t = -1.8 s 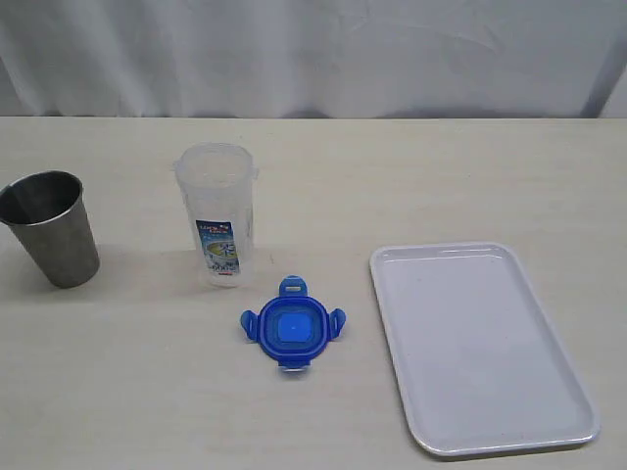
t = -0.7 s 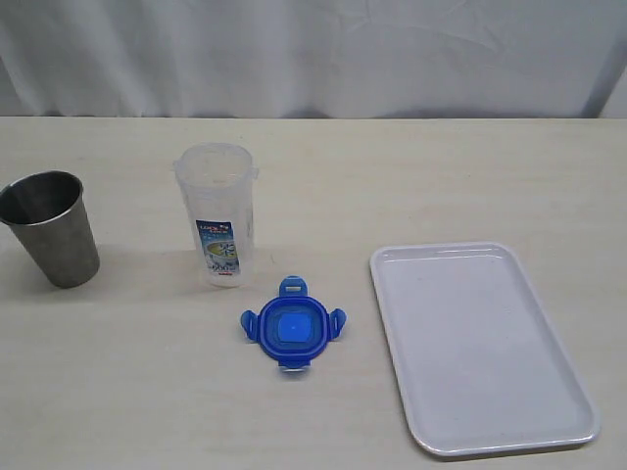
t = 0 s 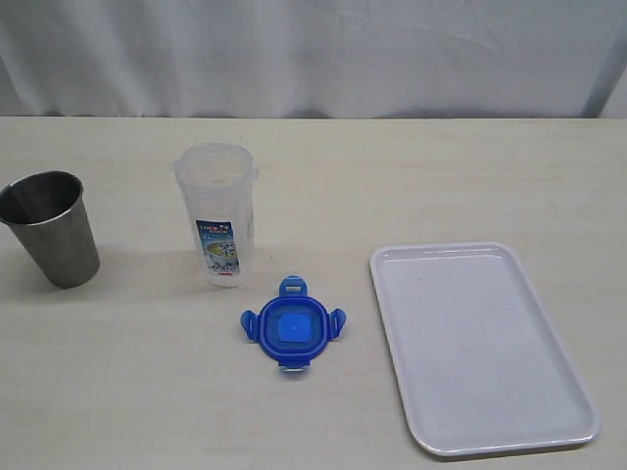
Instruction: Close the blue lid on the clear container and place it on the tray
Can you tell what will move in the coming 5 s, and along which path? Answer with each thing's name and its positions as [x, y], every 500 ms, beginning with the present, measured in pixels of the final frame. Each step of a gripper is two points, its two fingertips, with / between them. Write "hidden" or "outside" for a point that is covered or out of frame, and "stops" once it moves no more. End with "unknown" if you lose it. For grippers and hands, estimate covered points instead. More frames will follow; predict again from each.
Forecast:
robot's left gripper: outside outside outside outside [8, 229]/[12, 232] [103, 150]/[106, 152] outside/[68, 166] outside outside outside outside

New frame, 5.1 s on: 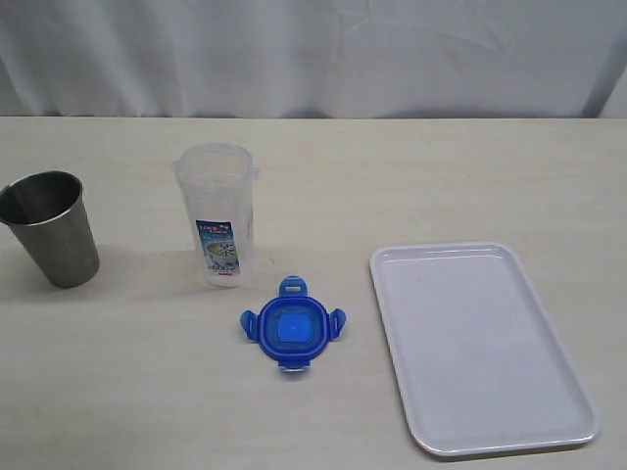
steel cup: [53, 228] [53, 228] [53, 228] [53, 228] [53, 228] [53, 228] [53, 228] [54, 224] [56, 224] [60, 224] [65, 222]
robot's left gripper: outside outside outside outside outside outside/[50, 214] [7, 239]/[82, 248] [16, 228]/[89, 238] [32, 234]/[101, 244] [36, 226]/[99, 236] [42, 226]/[103, 231]

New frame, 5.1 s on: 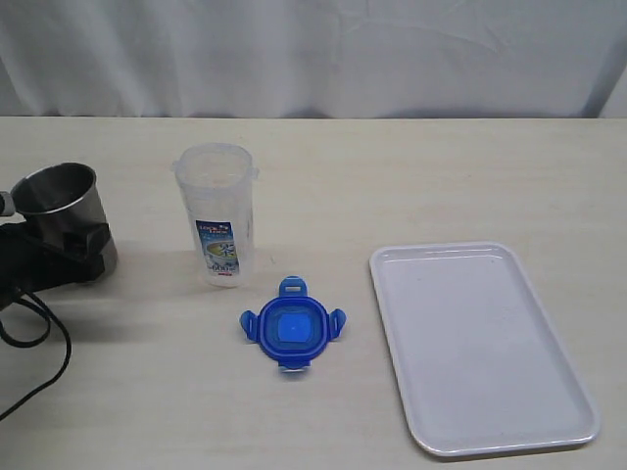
steel cup: [67, 221] [71, 177] [118, 128] [157, 104] [162, 102] [165, 101] [161, 99] [156, 98] [152, 101] [146, 112] [141, 122]
robot's left gripper: [44, 220]/[105, 227] [48, 174]/[111, 190] [96, 128]/[150, 157] [130, 77]/[181, 124] [132, 71]/[173, 133] [145, 75]/[172, 146] [150, 74]/[167, 147] [139, 78]/[176, 142] [125, 81]/[180, 106] [117, 105]/[166, 114] [123, 123]/[170, 131]

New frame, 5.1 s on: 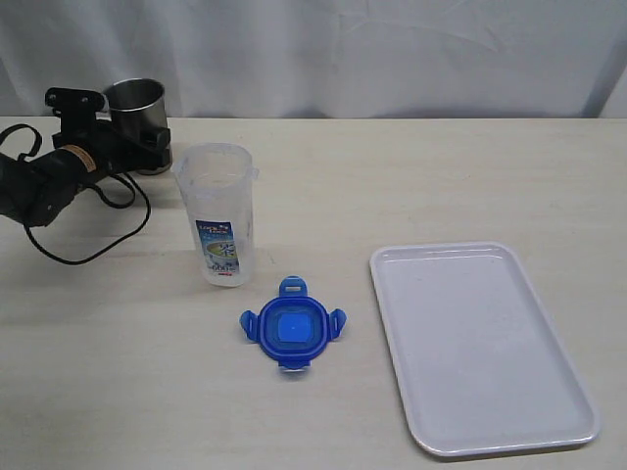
robot's left gripper: [123, 123]/[171, 131] [120, 109]/[172, 119] [123, 103]/[175, 117] [108, 87]/[172, 103] [111, 32]/[177, 51] outside [88, 210]/[129, 211] [192, 337]/[225, 338] [236, 330]/[267, 330] [229, 321]/[261, 321] [232, 322]/[264, 323]

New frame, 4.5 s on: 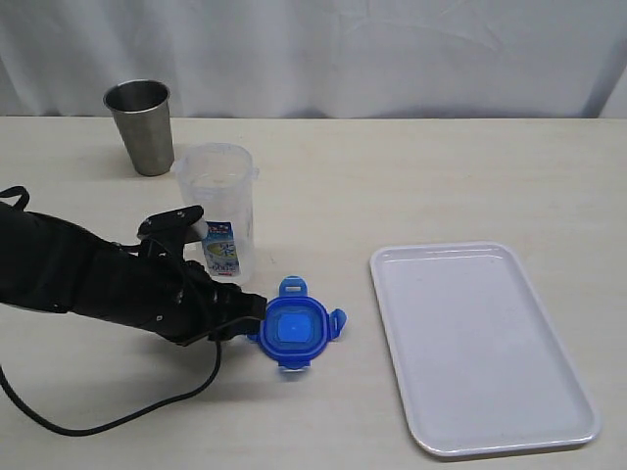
blue lid: [293, 326] [293, 331] [294, 335] [294, 340] [287, 356] [276, 264] [252, 200] [228, 136] [208, 96] [196, 87] [203, 89]
robot's left gripper: [229, 321]/[261, 321] [232, 322]/[264, 323] [248, 317]/[279, 318] [254, 323]/[260, 323] [257, 320]/[262, 322] [237, 219]/[243, 224] outside [200, 56]/[203, 65] [186, 59]/[188, 69] [170, 37]/[173, 47] [189, 43]/[193, 52]

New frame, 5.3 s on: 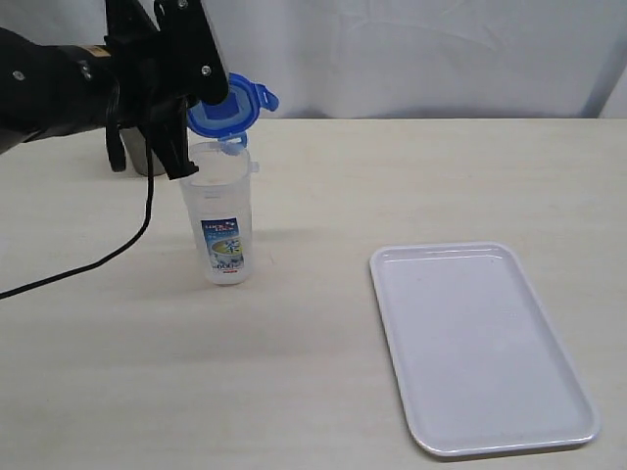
blue lid: [222, 107] [218, 91] [214, 76] [196, 95] [199, 101] [201, 94] [186, 89] [194, 110] [204, 120] [208, 124] [211, 128]
robot's left gripper: [207, 64]/[210, 73] [207, 46]/[210, 55] [193, 23]/[196, 32] [180, 63]/[183, 72] [180, 56]/[184, 65] [174, 40]/[178, 49] [156, 42]/[160, 51] [170, 71]/[174, 80] [187, 87]/[191, 96] [187, 89]/[190, 98] [198, 83]/[201, 93]

